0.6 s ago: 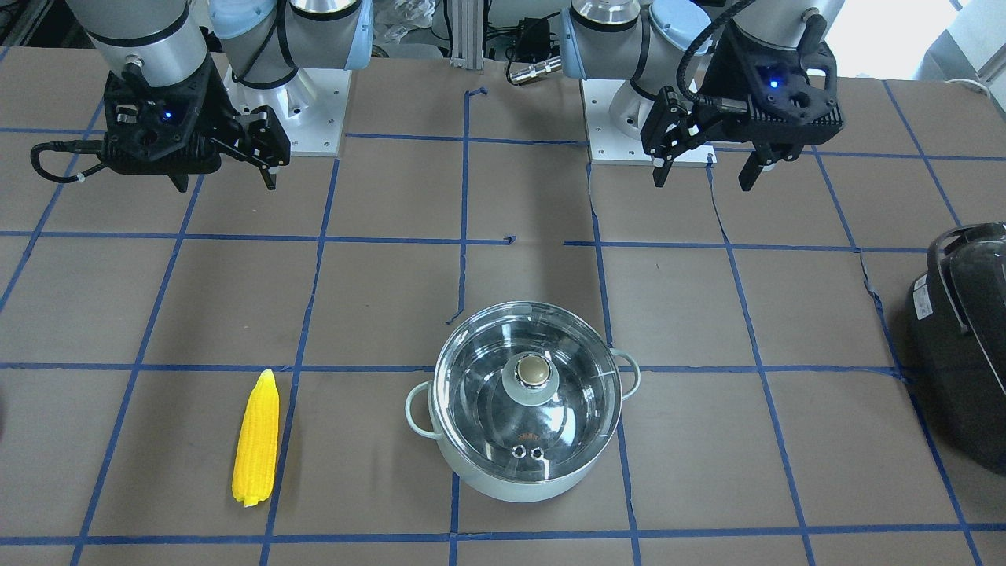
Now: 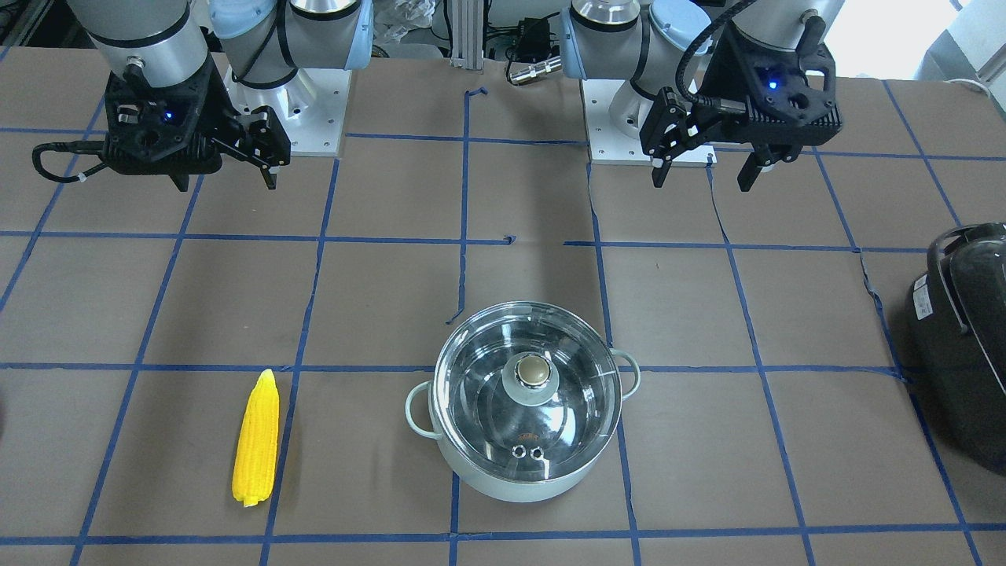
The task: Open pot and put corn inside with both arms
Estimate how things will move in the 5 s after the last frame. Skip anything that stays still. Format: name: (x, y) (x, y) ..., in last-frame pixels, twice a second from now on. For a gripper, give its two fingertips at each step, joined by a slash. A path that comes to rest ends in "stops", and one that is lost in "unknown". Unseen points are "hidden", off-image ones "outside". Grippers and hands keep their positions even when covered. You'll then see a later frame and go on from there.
robot's left gripper: (737, 187)/(659, 184) (738, 186)/(660, 183) (737, 186)/(659, 182) (736, 181)/(658, 177) (717, 210)/(638, 205) (609, 328)/(532, 325) (569, 381)/(498, 384) (562, 380)/(498, 383) (555, 374)/(500, 377) (552, 373)/(503, 375) (552, 370)/(516, 371)
robot's right gripper: (271, 185)/(190, 186) (271, 185)/(190, 186) (268, 185)/(187, 186) (268, 185)/(187, 186) (268, 185)/(186, 186) (271, 213)/(190, 215) (278, 272)/(199, 277) (277, 332)/(204, 343) (267, 365)/(201, 378) (284, 387)/(222, 401) (284, 410)/(223, 425)

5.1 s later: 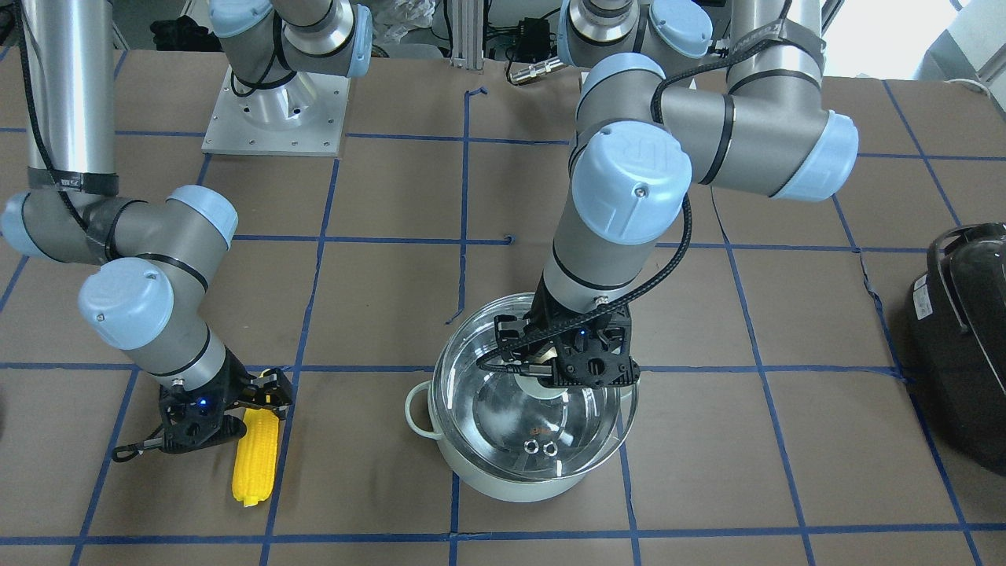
yellow corn cob: (258, 439) (267, 434) (277, 429) (362, 408) (480, 384) (530, 382) (525, 392) (522, 398) (521, 402) stops
glass pot lid: (539, 385) (636, 375) (733, 365) (787, 368) (789, 376) (777, 374) stops
robot's left gripper: (565, 366)/(527, 367) (688, 344)/(650, 348) (793, 341)/(762, 346) (823, 359)/(794, 361) (804, 364)/(776, 365) (796, 363)/(769, 364) (803, 366)/(775, 367) (793, 362)/(766, 364) (804, 359)/(766, 362) (812, 331)/(771, 337) (763, 262)/(708, 269)
robot's right gripper: (283, 413)/(227, 427) (267, 423)/(242, 429) (282, 410)/(258, 411) (416, 360)/(391, 358) (511, 355)/(489, 353) (538, 355)/(518, 354) (539, 354)/(510, 355) (553, 338)/(484, 338) (470, 320)/(392, 314) (318, 266)/(232, 261) (265, 211)/(179, 207)

